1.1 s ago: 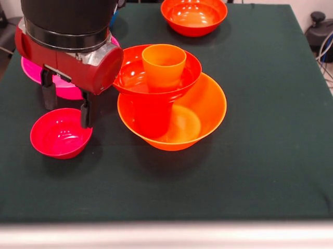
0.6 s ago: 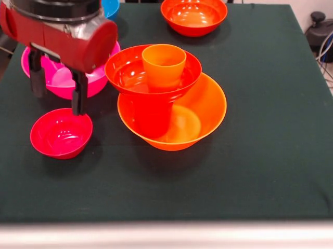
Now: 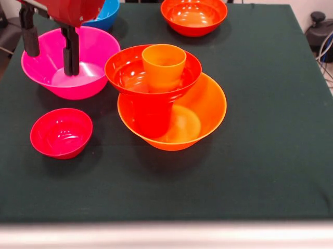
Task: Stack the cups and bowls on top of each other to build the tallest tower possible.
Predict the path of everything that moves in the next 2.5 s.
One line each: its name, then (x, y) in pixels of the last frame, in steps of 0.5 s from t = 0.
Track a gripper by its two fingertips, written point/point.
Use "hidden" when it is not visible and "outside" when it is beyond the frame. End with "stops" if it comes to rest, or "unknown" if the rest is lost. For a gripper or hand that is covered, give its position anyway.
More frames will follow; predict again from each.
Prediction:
robot gripper: (33, 54)/(72, 74) (46, 31)/(80, 49) (56, 24)/(87, 41) (57, 27)/(88, 44) (55, 37)/(86, 54) (54, 49)/(84, 67)

